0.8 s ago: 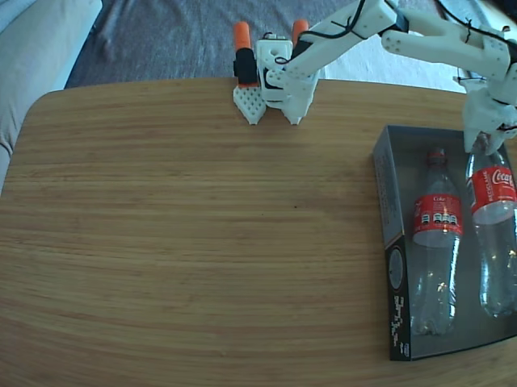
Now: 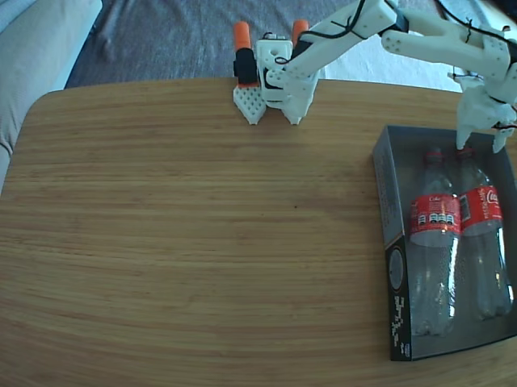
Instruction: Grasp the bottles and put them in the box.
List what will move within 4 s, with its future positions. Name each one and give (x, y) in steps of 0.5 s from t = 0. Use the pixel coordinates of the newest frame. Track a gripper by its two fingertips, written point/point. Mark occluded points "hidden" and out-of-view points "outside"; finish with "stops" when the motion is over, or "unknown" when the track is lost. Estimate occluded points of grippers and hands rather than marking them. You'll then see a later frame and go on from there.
gripper: (463, 147)/(494, 152) (465, 185)/(503, 200) (403, 180)/(437, 203) (331, 157)/(332, 159) (295, 157)/(296, 158) (252, 163)/(252, 163) (262, 172)/(262, 172) (273, 177)/(274, 177) (273, 177)/(274, 177)

